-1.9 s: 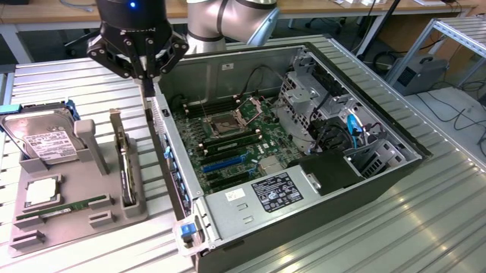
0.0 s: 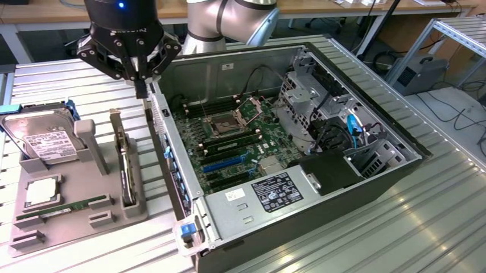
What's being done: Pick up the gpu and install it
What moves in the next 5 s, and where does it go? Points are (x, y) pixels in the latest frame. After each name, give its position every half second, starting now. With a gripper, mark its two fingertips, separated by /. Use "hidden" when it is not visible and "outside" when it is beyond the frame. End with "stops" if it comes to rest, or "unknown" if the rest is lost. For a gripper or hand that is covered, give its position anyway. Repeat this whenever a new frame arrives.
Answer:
gripper: (143, 94)/(143, 94) (141, 94)/(141, 94) (139, 95)/(139, 95) (137, 95)/(137, 95) (135, 96)/(135, 96) (133, 96)/(133, 96) (131, 97)/(130, 97) (129, 97)/(129, 97) (127, 97)/(127, 98) (125, 98)/(125, 98) (123, 98)/(123, 99)

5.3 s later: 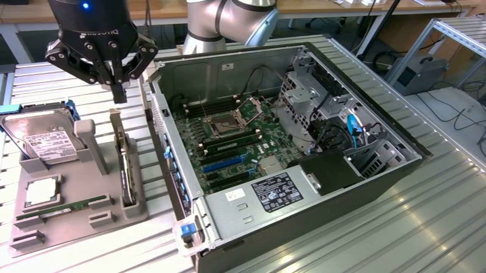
gripper: (122, 99)/(121, 99) (120, 99)/(119, 99) (118, 100)/(117, 100) (116, 100)/(115, 101) (113, 101)/(113, 101) (111, 101)/(110, 102) (108, 102)/(107, 102) (106, 102)/(105, 102) (100, 103)/(100, 103) (101, 119)/(101, 119) (103, 129)/(102, 129)

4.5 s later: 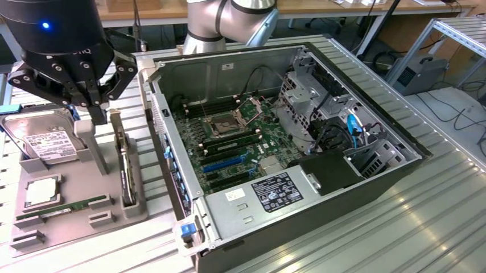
gripper: (101, 119)/(101, 119) (103, 129)/(102, 129) (104, 136)/(103, 136) (105, 141)/(104, 141) (105, 142)/(104, 142) (105, 142)/(104, 142) (105, 142)/(104, 142) (108, 141)/(102, 143) (118, 139)/(91, 144) stops

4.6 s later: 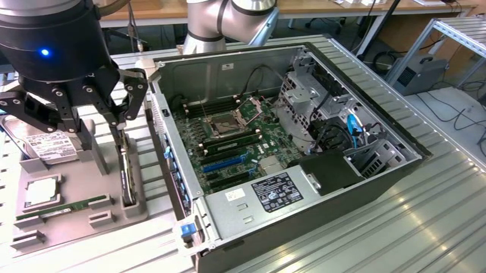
gripper: (118, 139)/(91, 144) (118, 140)/(91, 145) (119, 141)/(92, 146) (119, 142)/(93, 147) (120, 143)/(93, 148) (120, 144)/(94, 149) (120, 145)/(94, 150) (121, 146)/(95, 151) stops

